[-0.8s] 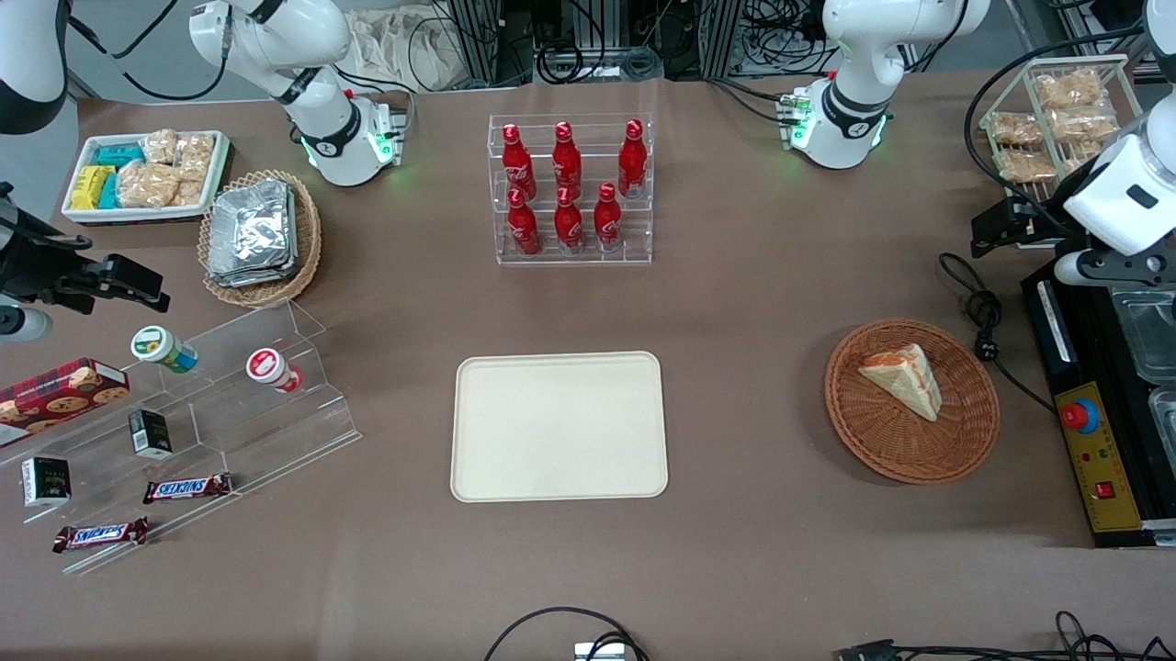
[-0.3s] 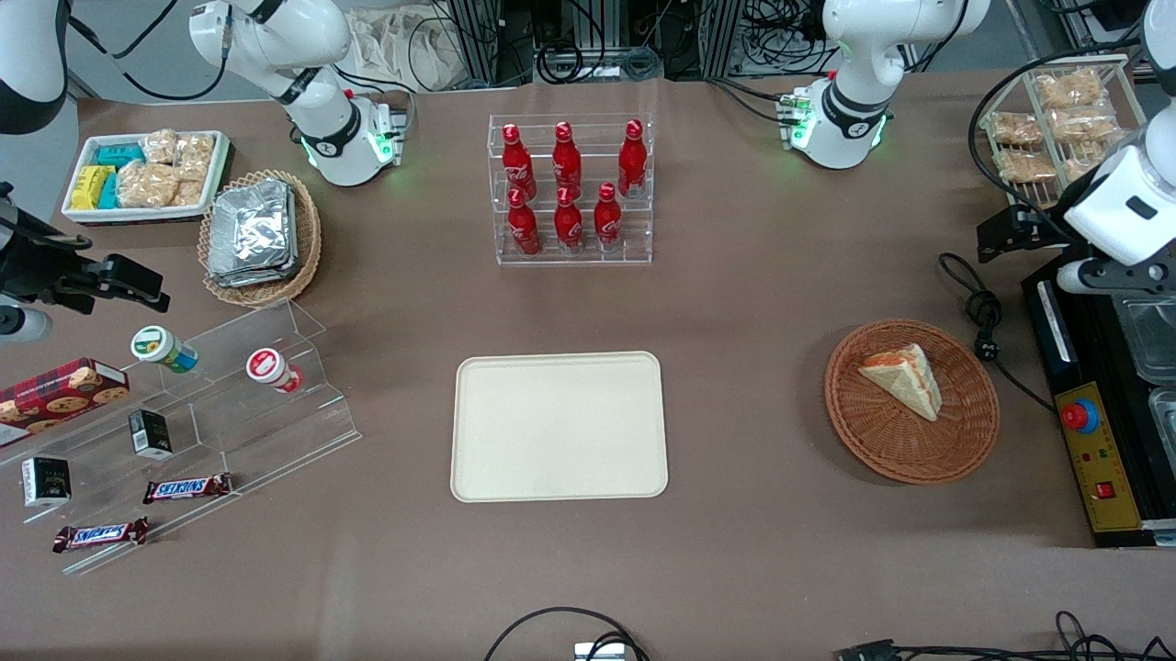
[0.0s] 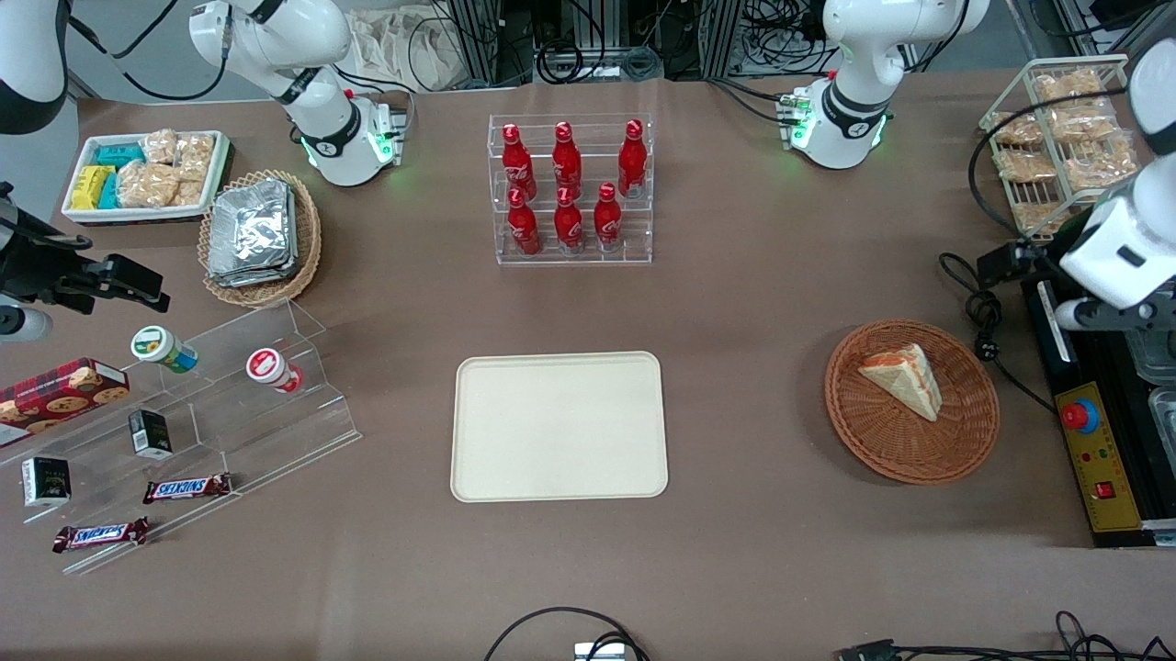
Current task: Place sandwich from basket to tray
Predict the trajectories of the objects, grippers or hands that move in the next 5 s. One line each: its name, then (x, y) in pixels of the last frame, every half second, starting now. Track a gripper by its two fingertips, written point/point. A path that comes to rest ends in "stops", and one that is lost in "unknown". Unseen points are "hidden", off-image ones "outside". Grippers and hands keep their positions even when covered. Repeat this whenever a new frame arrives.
triangular sandwich: (906, 378) (906, 378) (906, 378) (906, 378) (906, 378) (906, 378) (910, 378) (917, 378) (913, 376) (858, 381) (785, 396)
gripper: (983, 282)/(1057, 281) (957, 322)/(1018, 307) (931, 343)/(979, 319) (918, 363)/(956, 332) (904, 380)/(934, 346) (892, 384)/(920, 351) (892, 381)/(909, 361) (899, 379)/(910, 368) (911, 357)/(921, 352) (846, 356)/(859, 354) (780, 360)/(794, 359)

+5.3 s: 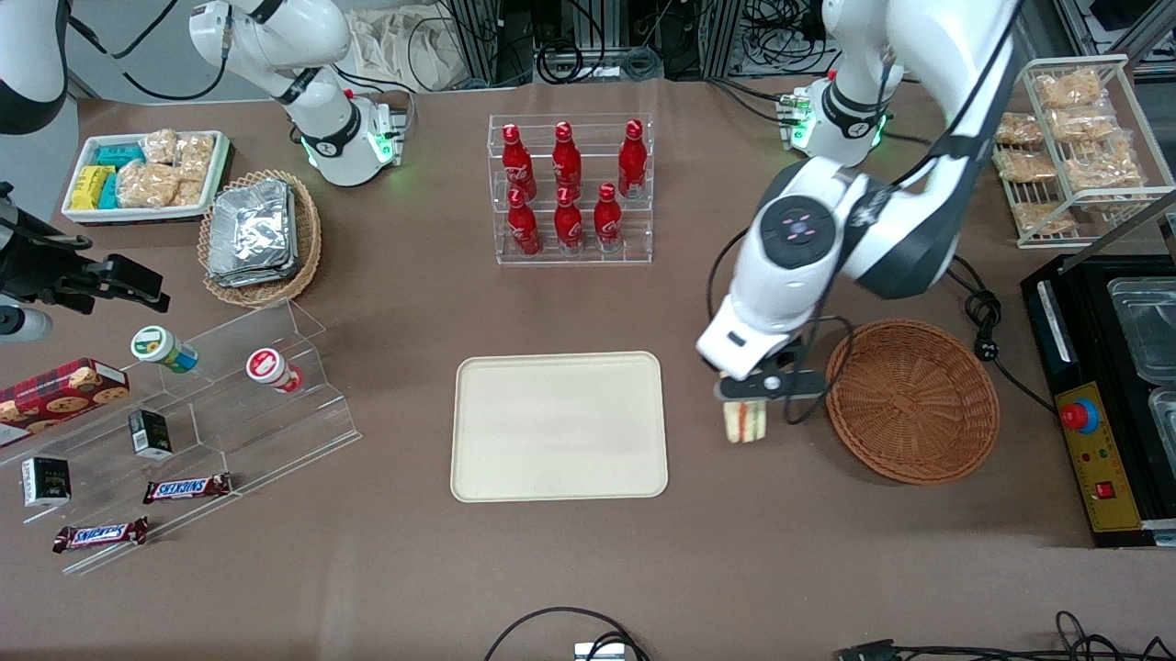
triangular sandwich: (744, 406) (675, 419) (631, 417) (625, 416) stops
gripper: (737, 373)/(750, 372) (665, 390)/(678, 389) (627, 391)/(638, 391) (611, 395)/(622, 395) (615, 400)/(626, 400) (599, 409)/(643, 406) (603, 427)/(656, 418) (690, 446)/(749, 423) (794, 444)/(857, 417) (856, 424)/(923, 401) (950, 357)/(1025, 345)

